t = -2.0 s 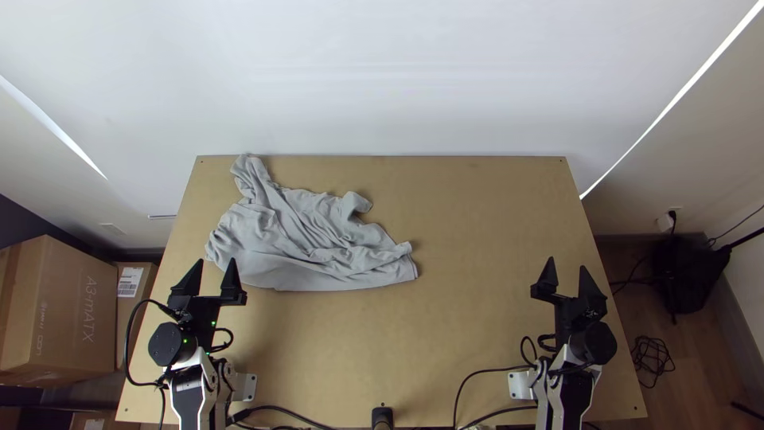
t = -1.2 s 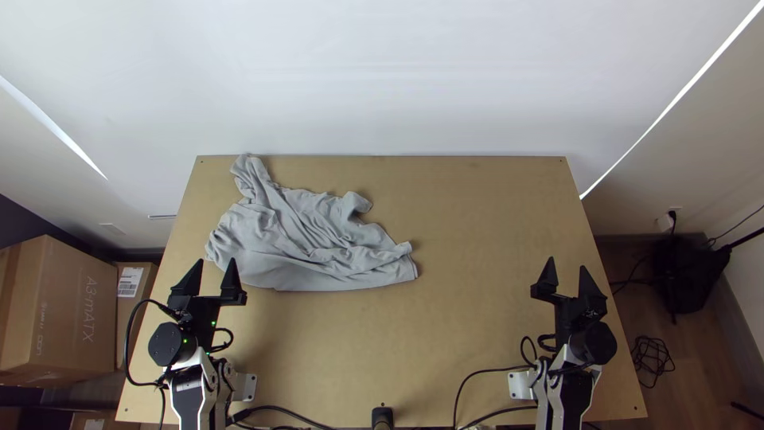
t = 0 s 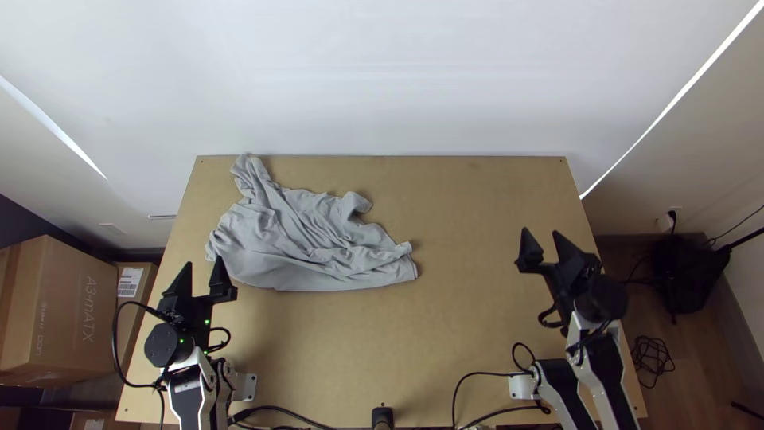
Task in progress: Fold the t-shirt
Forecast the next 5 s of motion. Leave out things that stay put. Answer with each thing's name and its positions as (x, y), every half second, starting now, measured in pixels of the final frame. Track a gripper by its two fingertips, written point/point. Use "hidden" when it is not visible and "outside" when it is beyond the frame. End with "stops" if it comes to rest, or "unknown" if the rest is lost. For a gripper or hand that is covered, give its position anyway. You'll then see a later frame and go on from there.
gray t-shirt: (301, 236) (301, 236) (301, 236) (301, 236) (301, 236) (301, 236) (303, 234) (314, 229) (325, 223) (331, 220) (333, 220)
robot's left gripper: (193, 261)/(226, 256) (162, 235)/(199, 226) (163, 228)/(199, 216) (172, 262)/(207, 245) (174, 270)/(209, 254) (173, 273)/(208, 257) (172, 276)/(207, 259) (197, 276)/(232, 266) (245, 280)/(277, 284) (287, 263)/(315, 272) (328, 260)/(354, 269)
robot's right gripper: (521, 225)/(554, 229) (464, 183)/(498, 176) (372, 185)/(405, 171) (300, 222)/(330, 212) (283, 254)/(311, 247) (279, 257)/(306, 250) (282, 253)/(309, 247) (311, 211)/(339, 211) (363, 179)/(389, 186) (387, 175)/(413, 183) (398, 183)/(423, 192)

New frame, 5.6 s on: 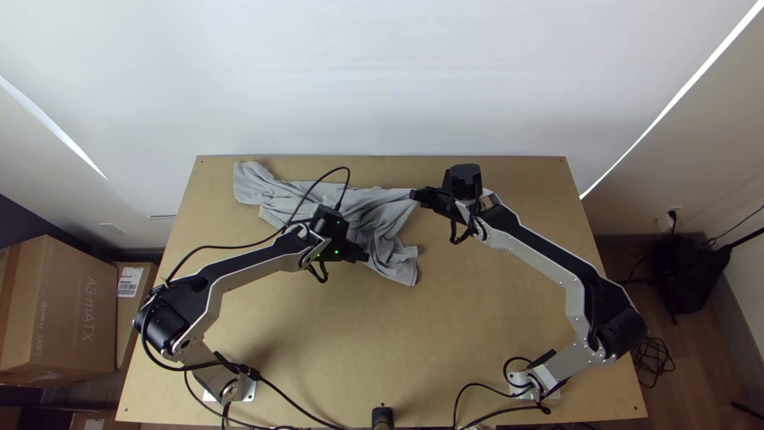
gray t-shirt: (335, 219) (358, 232) (377, 247) stops
robot's left gripper: (349, 251)/(374, 258) (324, 228)/(351, 236) (309, 234)/(336, 248) (326, 246)/(351, 258) (328, 224)/(352, 231) (340, 216)/(363, 238) (366, 286)/(375, 322) (377, 298)/(382, 334) (372, 292)/(378, 326) (370, 281)/(379, 313) (342, 210)/(365, 235)
robot's right gripper: (403, 186)/(429, 192) (433, 174)/(459, 183) (460, 214)/(487, 207) (436, 216)/(461, 220) (425, 206)/(449, 213) stops

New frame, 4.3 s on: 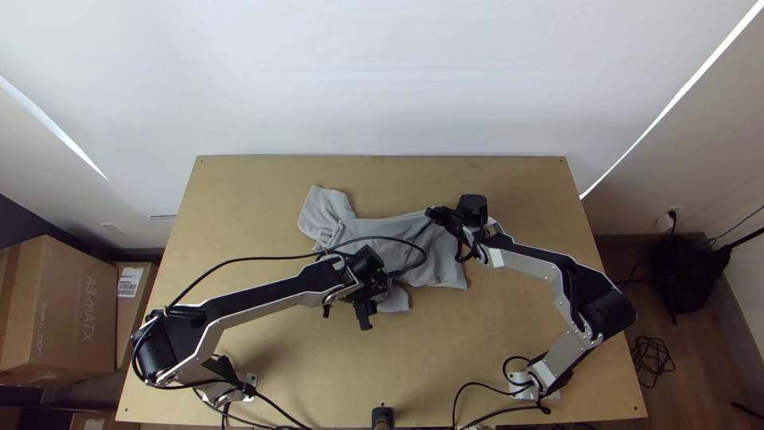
gray t-shirt: (380, 251) (379, 249) (376, 248) (366, 247) (364, 249) (364, 249) (362, 244) (358, 222) (355, 186) (361, 133) (373, 155)
robot's left gripper: (371, 285)/(378, 318) (363, 241)/(380, 269) (310, 197)/(310, 197) (267, 180)/(296, 191) (273, 191)/(301, 200) (286, 199)/(286, 199) (283, 200)/(283, 200) (246, 180)/(251, 180) (209, 125)/(209, 125) (171, 46)/(171, 46) (14, 40)/(14, 40)
robot's right gripper: (422, 202)/(445, 211) (424, 202)/(447, 212) (407, 197)/(431, 204) (432, 192)/(457, 203) (408, 275)/(435, 284) (394, 283)/(422, 293) (393, 266)/(419, 276) (442, 227)/(468, 239) (492, 145)/(523, 151) (545, 47)/(588, 50) (648, 69)/(692, 57)

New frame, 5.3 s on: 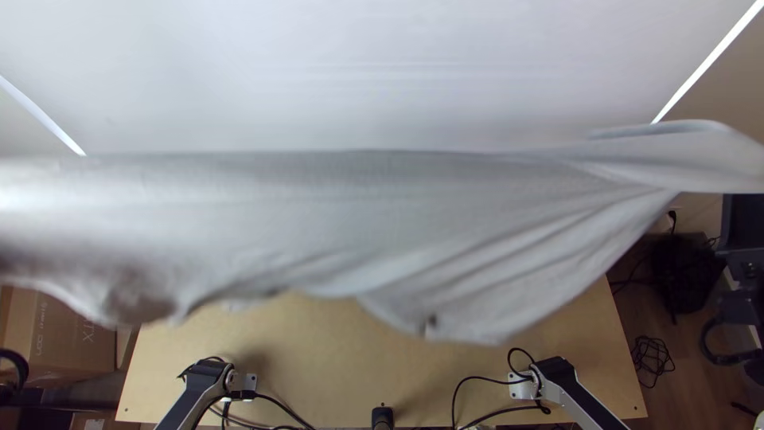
gray t-shirt: (376, 227) (374, 259) (371, 290) (371, 294) (373, 256) (374, 242) stops
robot's left gripper: outside (147, 218)/(147, 218) (235, 204)/(235, 204) (244, 175)/(275, 172) (256, 149)/(284, 145) (254, 134)/(282, 130) (216, 122)/(247, 112) (179, 136)/(213, 123) (180, 143)/(215, 132) (176, 146)/(211, 134) (177, 153)/(212, 141)
robot's right gripper: (719, 138)/(756, 110) (514, 206)/(549, 191) (460, 208)/(489, 204) (446, 174)/(472, 175) (445, 150)/(470, 153) (459, 135)/(484, 142) (505, 156)/(528, 174) (507, 242)/(532, 258) (483, 283)/(507, 294) (474, 282)/(498, 292) (465, 278)/(489, 286)

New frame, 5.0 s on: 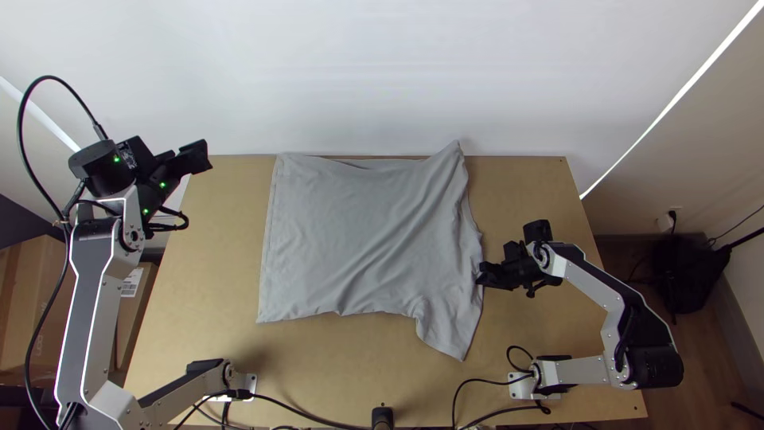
gray t-shirt: (375, 242) (375, 242) (376, 242) (377, 242) (378, 242) (377, 220) (376, 182) (374, 144) (387, 140) (396, 172) (376, 314)
robot's left gripper: (177, 153)/(212, 141) (211, 215)/(246, 220) (233, 299)/(256, 319) (245, 311)/(265, 333) (256, 307)/(275, 329) (256, 290)/(278, 307) (240, 209)/(273, 211) (183, 109)/(226, 107) (78, 34)/(136, 25) outside (97, 190)/(154, 190)
robot's right gripper: (465, 278)/(489, 286) (470, 278)/(494, 286) (477, 279)/(502, 289) (481, 280)/(505, 290) (480, 283)/(505, 293) (493, 275)/(516, 287) (507, 207)/(533, 213) (537, 104)/(566, 112) (628, 7)/(663, 19) outside (591, 161)/(616, 164)

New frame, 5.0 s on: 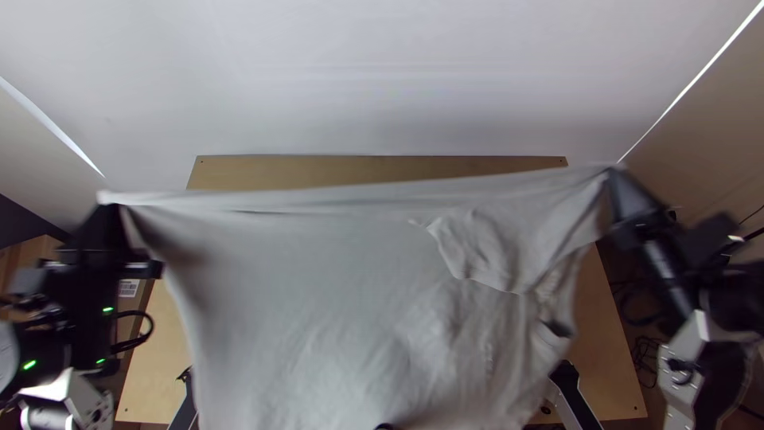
gray t-shirt: (376, 314) (379, 317) (382, 320) (383, 286) (387, 256) (387, 251) (387, 258) (387, 263) stops
robot's left gripper: (97, 190)/(154, 190) (225, 237)/(260, 239) (253, 219)/(283, 220) (262, 188)/(289, 187) (266, 169)/(292, 167) (263, 173)/(288, 167) (256, 189)/(281, 181) (256, 205)/(281, 198) (262, 222)/(287, 216) (252, 219)/(278, 212) (239, 223)/(266, 217)
robot's right gripper: (591, 161)/(616, 164) (493, 220)/(517, 227) (472, 205)/(494, 215) (471, 179)/(493, 189) (472, 161)/(494, 173) (476, 155)/(498, 170) (475, 179)/(499, 193) (476, 197)/(500, 211) (477, 215)/(501, 229) (500, 226)/(526, 243) (492, 285)/(519, 299)

